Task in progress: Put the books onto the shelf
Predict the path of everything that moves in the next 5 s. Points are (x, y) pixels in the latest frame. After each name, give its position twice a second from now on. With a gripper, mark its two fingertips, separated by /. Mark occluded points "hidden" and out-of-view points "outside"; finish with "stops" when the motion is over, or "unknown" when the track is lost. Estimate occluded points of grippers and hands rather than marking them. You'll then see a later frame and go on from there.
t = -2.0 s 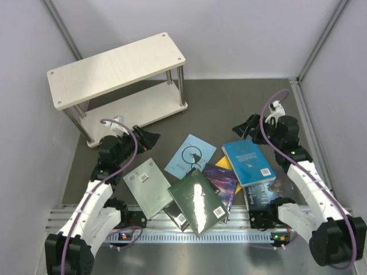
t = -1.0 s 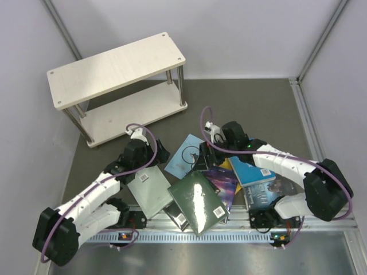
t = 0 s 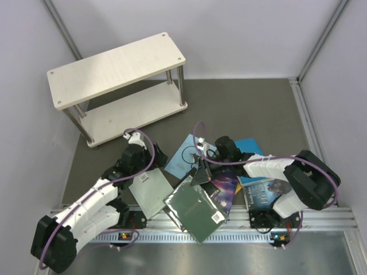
dark green book: (196, 210) (194, 167) (192, 147) (190, 135) (190, 134) (189, 125) (183, 90) (172, 46) (156, 39) (150, 39) (151, 45)
robot's left gripper: (152, 161)/(167, 157) (152, 153)/(168, 150) (165, 152)/(176, 151) (173, 149)/(179, 150) (179, 150)/(182, 151) (182, 146)/(183, 146) (179, 119)/(181, 119) (156, 54)/(157, 53) (148, 49)/(149, 48) (143, 55)/(146, 50) (133, 63)/(145, 51)
robot's right gripper: (191, 184)/(192, 184) (196, 146)/(196, 146) (202, 113)/(202, 113) (202, 113)/(202, 114) (201, 113)/(201, 114) (202, 106)/(199, 111) (233, 87)/(237, 90) (231, 100)/(238, 106) (230, 103)/(238, 108) (230, 103)/(237, 109) (229, 106)/(237, 112)

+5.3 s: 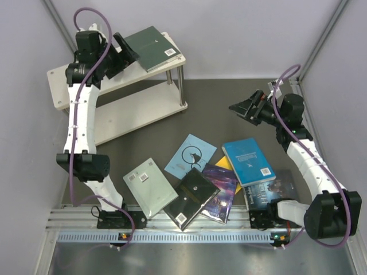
pale green book: (150, 188) (150, 188) (150, 188) (150, 188) (161, 177) (175, 159) (182, 144) (189, 131) (188, 132) (188, 123) (181, 85)
robot's left gripper: (122, 68)/(138, 57) (136, 132)/(155, 126) (124, 144)/(143, 137) (121, 147)/(141, 141) (122, 147)/(141, 141) (143, 140)/(159, 136) (164, 135)/(172, 131) (170, 133)/(172, 131) (179, 134)/(181, 133) (182, 129)/(184, 128) (179, 81)/(182, 80)
robot's right gripper: (229, 107)/(237, 113) (180, 150)/(189, 151) (158, 176)/(168, 176) (153, 185)/(165, 182) (160, 182)/(162, 181) (200, 131)/(201, 132) (202, 132)/(201, 134) (201, 130)/(200, 132) (198, 132)/(198, 134) (202, 127)/(198, 133) (221, 123)/(223, 130)

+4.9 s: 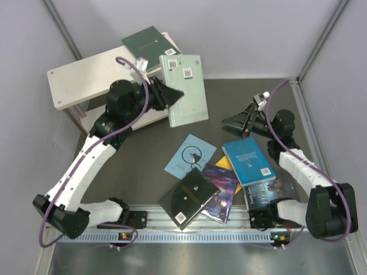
dark green book: (151, 49) (151, 49) (147, 48) (141, 46) (137, 45) hidden hidden hidden hidden hidden hidden
pale green book: (184, 90) (160, 49) (147, 37) (140, 41) (135, 43) stops
robot's left gripper: (178, 93)/(181, 93) (146, 37)/(148, 34) (148, 39)/(149, 36) (138, 44)/(138, 40) (128, 47)/(134, 31) (116, 57)/(128, 42) (122, 83)/(139, 71) (155, 148)/(171, 143) (165, 169)/(180, 164) (170, 175)/(184, 169) (173, 175)/(187, 169)
robot's right gripper: (221, 121)/(222, 127) (221, 127)/(224, 133) (220, 127)/(223, 134) (219, 128)/(223, 135) (219, 128)/(222, 136) (218, 129)/(222, 137) (213, 133)/(219, 140) (201, 148)/(213, 152) (213, 168)/(226, 170) (211, 177)/(223, 180) (207, 186)/(218, 189)

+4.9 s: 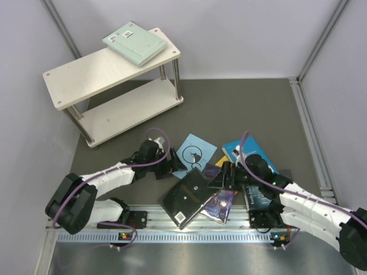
black book: (190, 198) (187, 197) (185, 192) (190, 184) (194, 186) (200, 187) (203, 187) (203, 172) (203, 108) (156, 31) (138, 26)
robot's left gripper: (173, 175)/(186, 169) (175, 176)/(188, 169) (173, 171)/(187, 167) (172, 156)/(185, 160) (186, 164)/(192, 170) (186, 171)/(188, 177) (191, 179)/(192, 181) (191, 170)/(192, 171) (189, 107)/(192, 108) (141, 24)/(142, 22) (121, 22)/(121, 20)
robot's right gripper: (209, 185)/(219, 187) (206, 190)/(212, 192) (209, 180)/(209, 180) (212, 173)/(213, 173) (214, 172)/(215, 172) (218, 162)/(218, 162) (215, 156)/(215, 156) (213, 150)/(222, 148) (233, 136)/(248, 138) (231, 144)/(246, 146) (229, 147)/(244, 149)

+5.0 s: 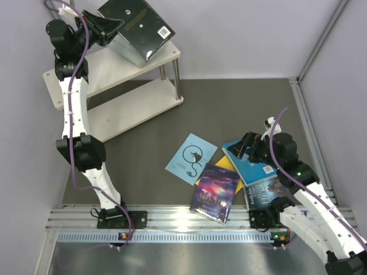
black book: (136, 26) (139, 35) (139, 35) (130, 32) (131, 36) (131, 38) stops
robot's left gripper: (122, 23)/(122, 21) (124, 35)/(125, 32) (124, 34)/(124, 32) (115, 33)/(116, 30) (112, 37)/(114, 26) (109, 44)/(114, 32) (103, 48)/(112, 36) (103, 51)/(116, 49) (73, 49)/(85, 46) (69, 53)/(82, 47) (67, 51)/(81, 45)
robot's right gripper: (229, 147)/(244, 150) (229, 149)/(244, 152) (228, 151)/(243, 154) (226, 153)/(241, 156) (225, 152)/(240, 155) (225, 153)/(240, 156) (225, 155)/(240, 158) (224, 156)/(239, 158) (223, 156)/(238, 159) (223, 158)/(237, 159) (220, 157)/(233, 157)

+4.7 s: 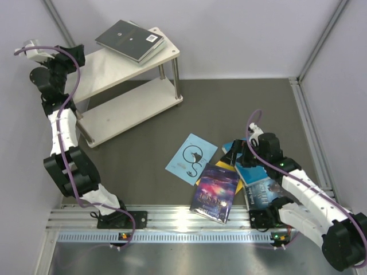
purple galaxy book: (215, 193) (215, 193) (215, 193) (215, 193) (215, 193) (214, 194) (213, 195) (213, 195) (211, 195) (204, 192) (195, 185)
robot's left gripper: (67, 51)/(81, 45) (58, 45)/(74, 39) (27, 52)/(38, 47) (41, 57)/(49, 53) (101, 69)/(120, 66) (176, 159)/(191, 161) (186, 184)/(199, 187) (197, 186)/(207, 189) (204, 188)/(211, 189) (201, 192)/(207, 192) (195, 186)/(199, 188)
robot's right gripper: (222, 159)/(236, 159) (220, 157)/(233, 155) (219, 153)/(232, 152) (215, 152)/(229, 152) (207, 157)/(225, 157) (213, 181)/(232, 184) (210, 190)/(229, 194) (220, 204)/(240, 208) (218, 199)/(231, 201) (217, 193)/(217, 193) (212, 183)/(212, 183)

